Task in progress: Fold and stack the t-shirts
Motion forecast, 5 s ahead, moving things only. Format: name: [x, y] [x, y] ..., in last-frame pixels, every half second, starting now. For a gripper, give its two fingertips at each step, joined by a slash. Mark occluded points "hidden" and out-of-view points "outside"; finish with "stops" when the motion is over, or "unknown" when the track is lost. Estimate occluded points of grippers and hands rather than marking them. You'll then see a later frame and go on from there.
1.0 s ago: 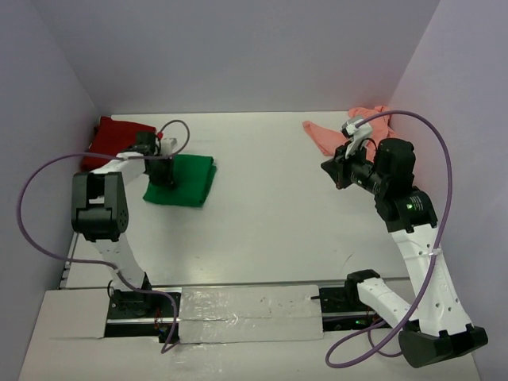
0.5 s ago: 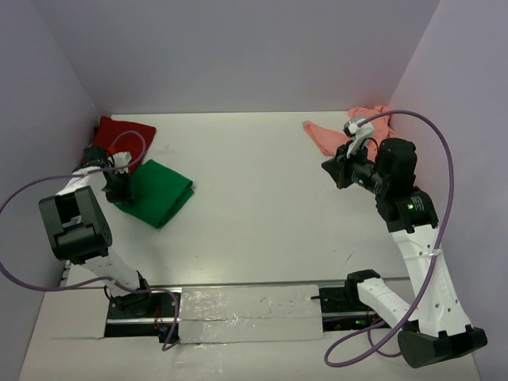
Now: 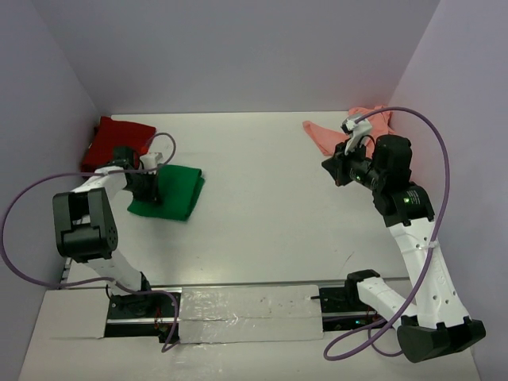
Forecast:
green folded t-shirt: [167, 191] [175, 190] [175, 190] [173, 192] [172, 194] [172, 194] [170, 185] [171, 183] [169, 182] [163, 183] [154, 189]
left gripper: [158, 201]/[155, 202] [175, 193]/[152, 189] [176, 201]/[156, 192] [170, 198]/[167, 212] [166, 198]/[177, 231] [175, 211]/[180, 246] [182, 196]/[188, 224] [183, 199]/[184, 212] [176, 197]/[178, 204] [164, 192]/[165, 197] [148, 197]/[149, 202]
right gripper: [321, 163]/[323, 166] [315, 167]/[327, 182] [314, 167]/[326, 183] [312, 168]/[325, 183] [311, 168]/[325, 182] [312, 167]/[325, 182] [313, 167]/[325, 182] [315, 166]/[327, 182] [317, 166]/[330, 182] stops

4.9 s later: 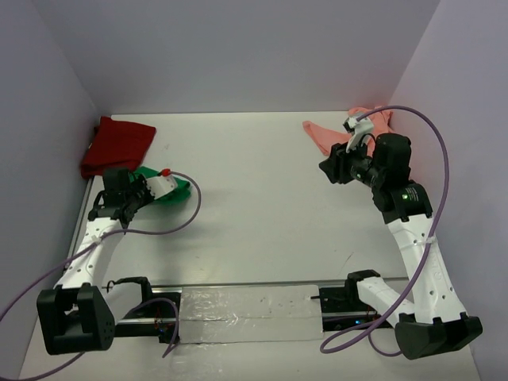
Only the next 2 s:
green folded t-shirt: [158, 186] [140, 198] [129, 165] [123, 144] [129, 145]
left gripper: [152, 194]/[153, 199] [134, 207]/[136, 212] [123, 154]/[125, 158] [114, 119]/[119, 123] [112, 113]/[123, 119]
right gripper: [319, 165]/[331, 182] [321, 162]/[333, 180] [325, 160]/[335, 175] [329, 158]/[337, 173] [331, 159]/[339, 174]

